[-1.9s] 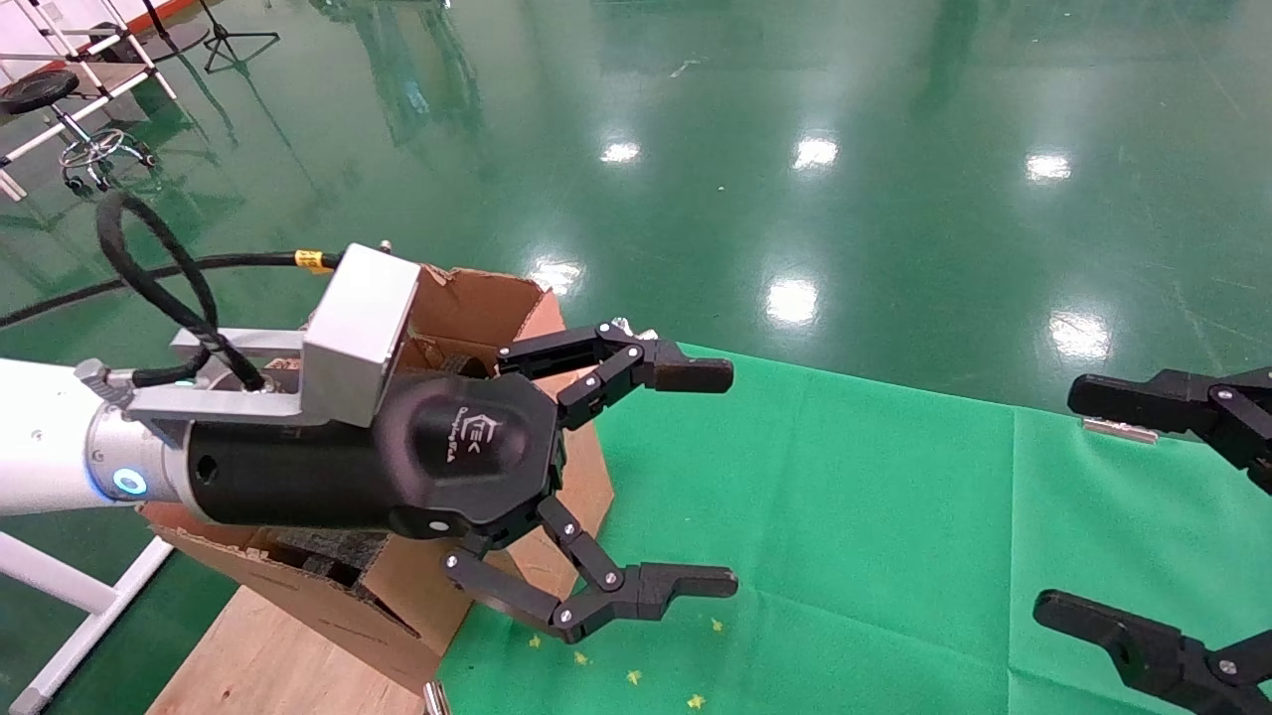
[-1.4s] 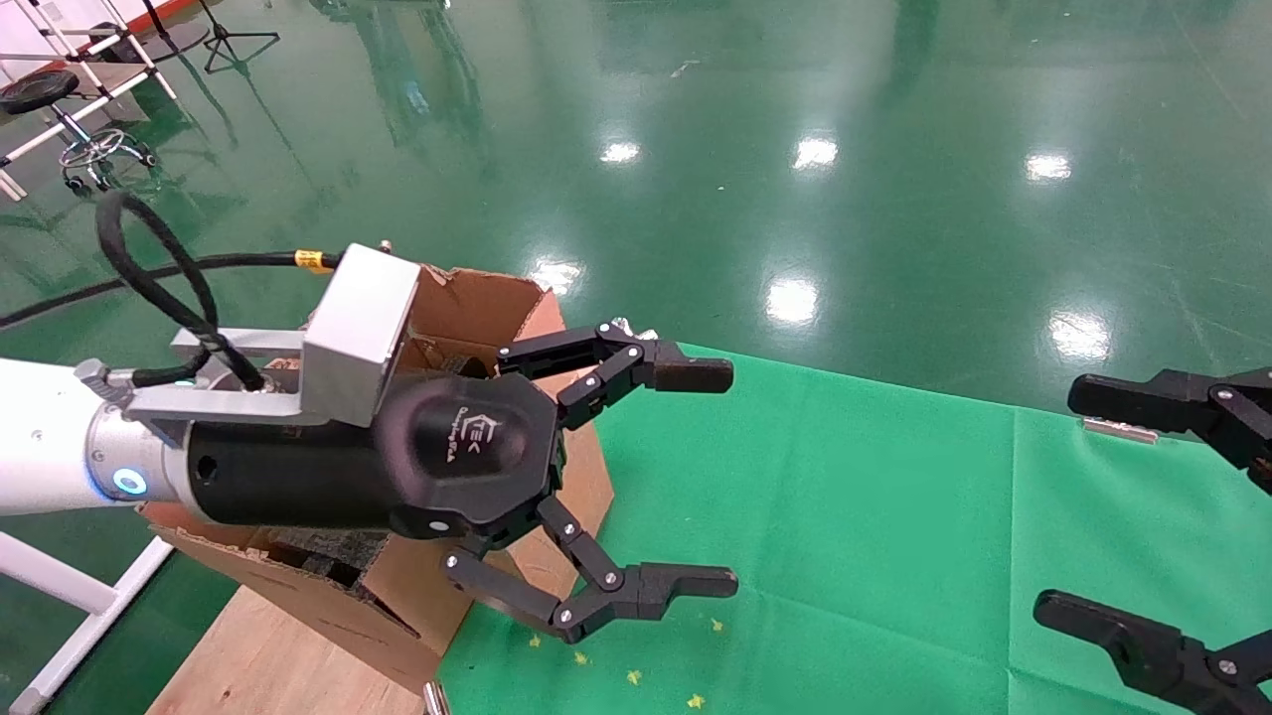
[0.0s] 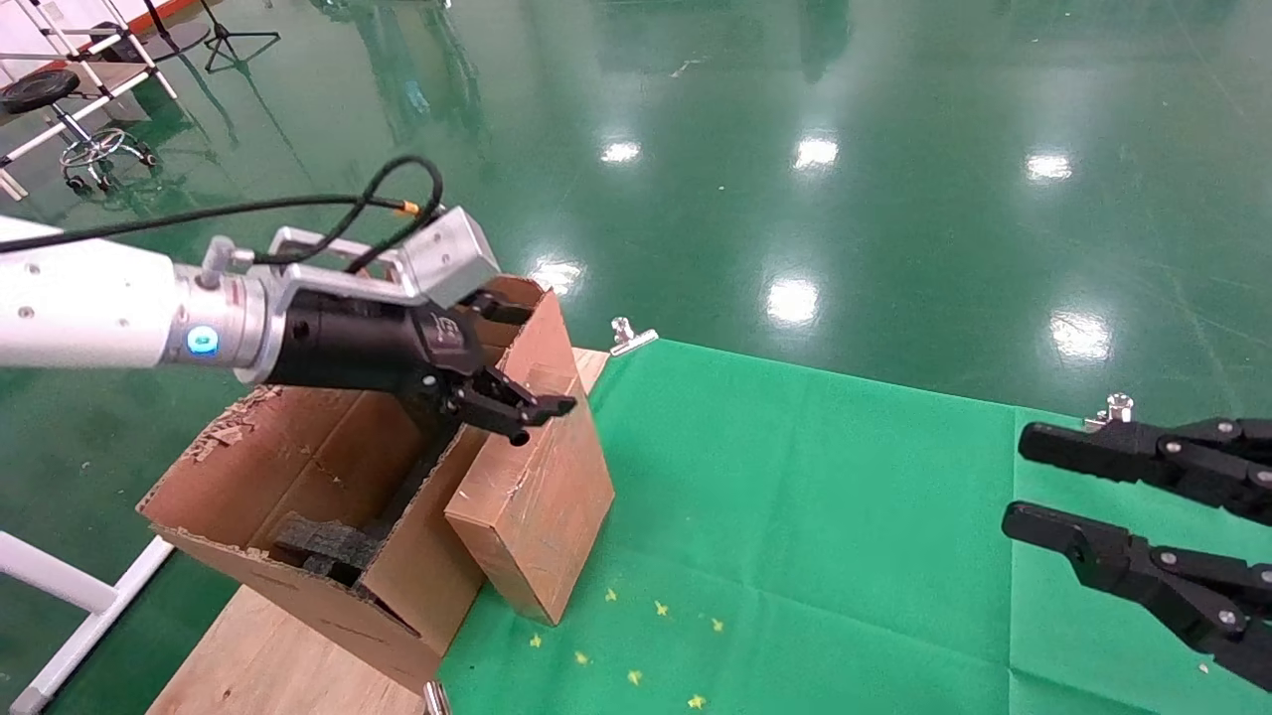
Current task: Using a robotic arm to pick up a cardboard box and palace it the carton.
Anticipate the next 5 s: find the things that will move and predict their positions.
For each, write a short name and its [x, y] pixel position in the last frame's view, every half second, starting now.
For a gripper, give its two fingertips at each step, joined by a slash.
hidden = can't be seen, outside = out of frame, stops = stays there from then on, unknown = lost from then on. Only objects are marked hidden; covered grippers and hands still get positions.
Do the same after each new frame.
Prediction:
small brown cardboard box: [531, 496] [531, 496] [531, 496] [531, 496] [531, 496] [530, 404] [529, 289] [481, 253] [360, 335] [311, 391] [315, 421]
robot's left gripper: [576, 439]/[555, 357] [549, 442]/[512, 379] [558, 479]/[516, 424] [565, 499]/[522, 444] [563, 496]/[524, 445] [560, 482]/[533, 448] [564, 363]/[551, 348] [437, 204]/[423, 192] [331, 309]/[320, 298] [317, 358]/[306, 349] [318, 392]/[306, 384]

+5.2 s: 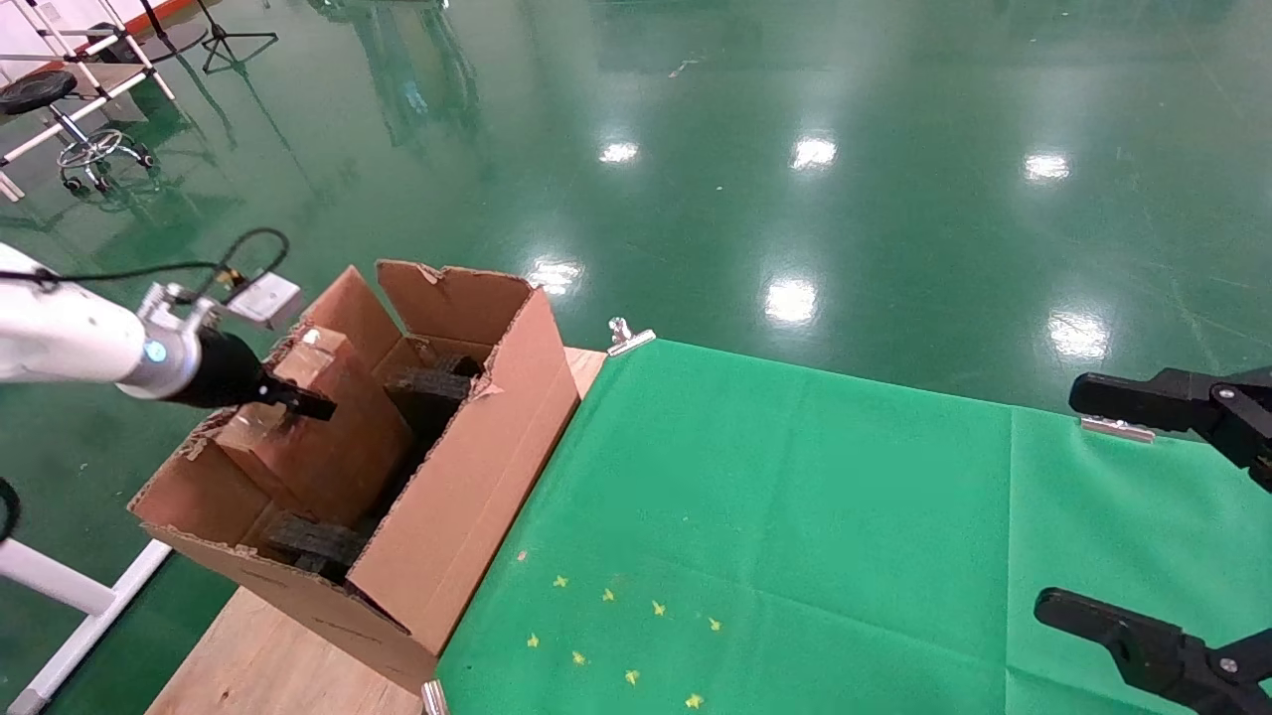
small brown cardboard box: [318, 431] [336, 450] [343, 457] [349, 462] [388, 489] stops
robot's left gripper: [326, 407]/[314, 398] [350, 438]/[339, 429] [357, 442]/[347, 434] [360, 443]/[344, 431] [372, 437]/[341, 413] [422, 369]/[378, 336] [435, 360]/[392, 321] [495, 362]/[458, 316] [577, 385]/[548, 322] [652, 442]/[634, 348] [707, 567]/[709, 412]

